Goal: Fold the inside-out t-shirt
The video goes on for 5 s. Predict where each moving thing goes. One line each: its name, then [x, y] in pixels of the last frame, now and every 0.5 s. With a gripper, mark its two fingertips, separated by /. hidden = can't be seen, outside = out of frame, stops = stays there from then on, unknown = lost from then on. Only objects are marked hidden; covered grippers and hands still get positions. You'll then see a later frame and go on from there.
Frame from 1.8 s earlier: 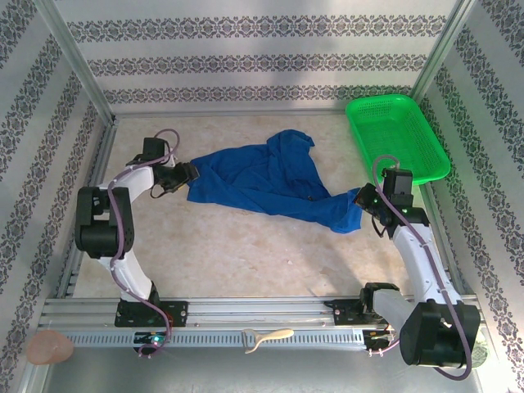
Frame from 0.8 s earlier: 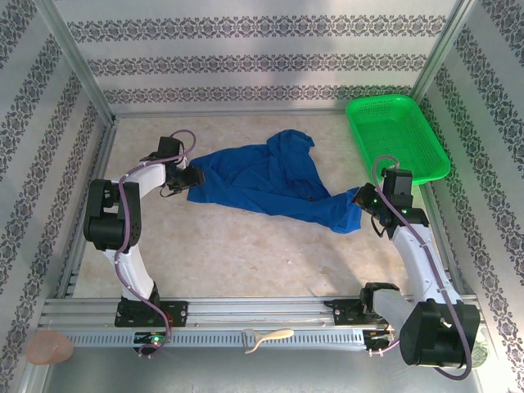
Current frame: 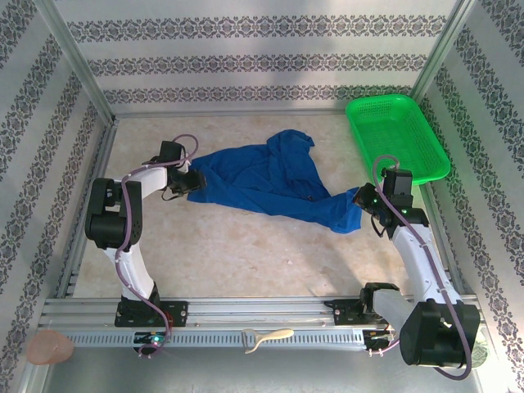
blue t-shirt: [275, 183] [275, 183] [275, 183] [275, 185] [275, 188] [273, 190] [273, 187] [273, 174] [273, 160] [261, 132] [287, 141]
robot's left gripper: [193, 188]/[202, 185] [189, 184]/[200, 181] [200, 185]/[200, 185] [191, 171]/[191, 171] [185, 210]/[185, 210] [186, 206]/[186, 206] [186, 205]/[186, 205] [186, 204]/[186, 204] [177, 150]/[177, 150] [138, 79]/[138, 79] [121, 60]/[121, 60]
robot's right gripper: [360, 194]/[361, 194] [360, 194]/[361, 194] [360, 194]/[361, 194] [360, 194]/[360, 194] [351, 206]/[358, 211] [348, 209]/[360, 216] [347, 223]/[360, 231] [355, 211]/[358, 213] [369, 150]/[369, 150] [427, 83]/[427, 83] [478, 58]/[478, 58]

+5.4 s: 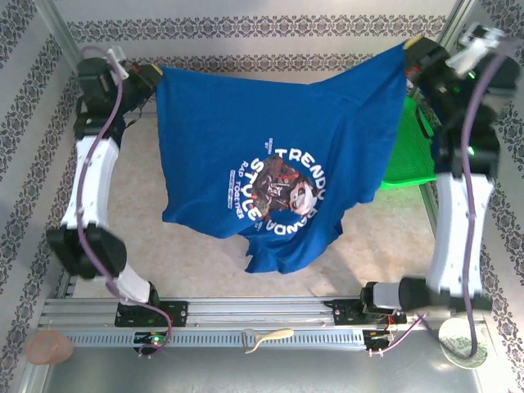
blue t-shirt: [277, 153] [269, 61] [274, 107] [279, 153] [281, 181] stops
robot's left gripper: [157, 70]/[157, 70] [154, 17]/[154, 17] [182, 134]/[182, 134] [190, 206]/[190, 206] [179, 219]/[182, 215] [163, 204]/[178, 187] [178, 141]/[190, 134] [192, 148]/[202, 145] [185, 148]/[199, 144] [189, 149]/[199, 147] [196, 141]/[196, 141]
robot's right gripper: [413, 40]/[413, 41] outside [351, 168]/[352, 169] [345, 232]/[345, 233] [347, 242]/[347, 242] [355, 230]/[364, 240] [332, 197]/[341, 205] [327, 205]/[334, 213] [328, 208]/[335, 216] [331, 210]/[338, 220] [335, 212]/[341, 222]

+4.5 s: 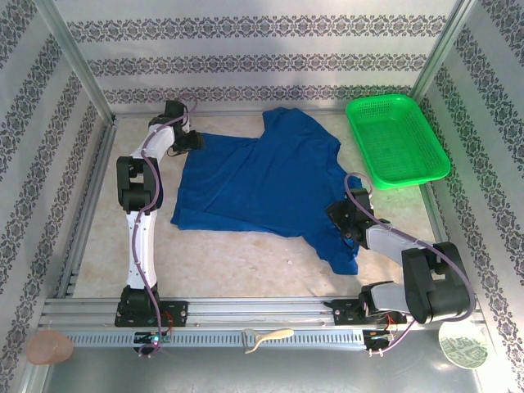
blue t-shirt: [279, 184] [279, 180] [275, 174] [272, 174] [272, 174] [272, 174] [272, 174] [271, 176] [269, 178] [267, 180] [265, 181]
robot's left gripper: [189, 150]/[199, 147] [196, 142]/[196, 142] [186, 115]/[187, 113] [173, 140]/[183, 129] [177, 174]/[189, 169] [183, 181]/[185, 181] [180, 181]/[180, 181] [173, 223]/[173, 223] [171, 221]/[171, 221] [166, 220]/[166, 220] [156, 227]/[174, 211]
robot's right gripper: [331, 210]/[338, 219] [334, 212]/[341, 222] [338, 215]/[345, 225] [330, 199]/[338, 207] [332, 207]/[341, 215] [330, 207]/[351, 225] [330, 207]/[349, 225] [312, 238]/[329, 242] [320, 255]/[322, 256] [339, 243]/[339, 243] [316, 255]/[336, 259]

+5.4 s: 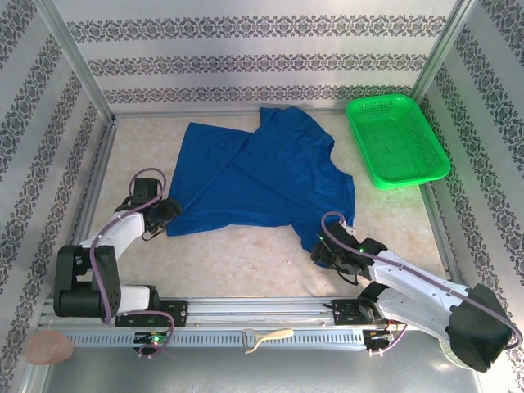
blue t-shirt: [265, 181] [265, 180] [265, 165] [264, 169] [265, 171] [266, 174] [266, 174] [266, 174] [272, 160] [268, 172] [264, 183]
robot's left gripper: [160, 221]/[175, 210] [169, 214]/[169, 214] [160, 168]/[160, 168] [159, 165]/[159, 165] [175, 165]/[182, 158] [173, 203]/[183, 195] [174, 206]/[182, 201] [180, 201]/[180, 201] [157, 142]/[157, 142] [166, 152]/[166, 152] [184, 223]/[195, 217]
robot's right gripper: [318, 253]/[336, 260] [329, 247]/[329, 247] [345, 202]/[345, 202] [344, 200]/[344, 200] [333, 202]/[333, 202] [335, 199]/[335, 200] [335, 201]/[336, 201] [335, 200]/[336, 201] [350, 171]/[350, 171] [357, 167]/[357, 168] [350, 201]/[350, 201]

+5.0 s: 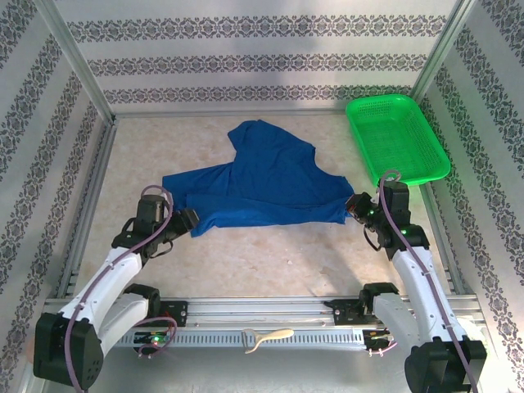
blue t-shirt: [264, 183] [264, 183] [264, 183] [264, 183] [264, 183] [264, 183] [264, 183] [264, 183] [264, 183] [263, 164] [262, 121]
robot's left gripper: [184, 223]/[194, 217] [184, 227]/[194, 223] [188, 226]/[197, 222] [191, 217]/[194, 216] [184, 221]/[195, 217] [186, 225]/[193, 223] [194, 218]/[201, 216] [193, 221]/[201, 217] [194, 224]/[198, 222] [164, 146]/[164, 146] [98, 48]/[98, 48]
robot's right gripper: [350, 201]/[350, 201] [350, 201]/[351, 201] [350, 201]/[351, 201] [350, 201]/[351, 202] [351, 201]/[351, 201] [351, 201]/[351, 201] [351, 201]/[351, 201] [351, 201]/[351, 201] [351, 201]/[351, 201] [358, 166]/[358, 166] [420, 85]/[420, 85]

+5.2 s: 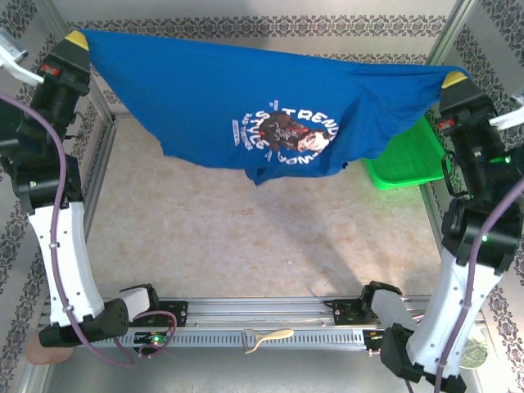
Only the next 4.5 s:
blue t-shirt: [262, 103] [254, 126] [262, 94] [274, 109] [258, 127] [255, 79] [270, 114] [274, 169] [270, 180] [267, 184]
robot's left gripper: [77, 35]/[77, 35] [122, 68]/[122, 68] [95, 34]/[95, 34] [74, 17]/[74, 17] [117, 39]/[117, 39] [123, 1]/[123, 1] [162, 117]/[162, 117] [175, 194]/[175, 194] [165, 214]/[165, 214] [161, 231]/[161, 231]
robot's right gripper: [454, 73]/[454, 73] [394, 81]/[394, 81] [431, 59]/[431, 60] [467, 46]/[467, 46] [398, 48]/[398, 48] outside [343, 160]/[343, 160] [340, 224]/[340, 225] [341, 239]/[342, 239] [344, 241]/[344, 241]

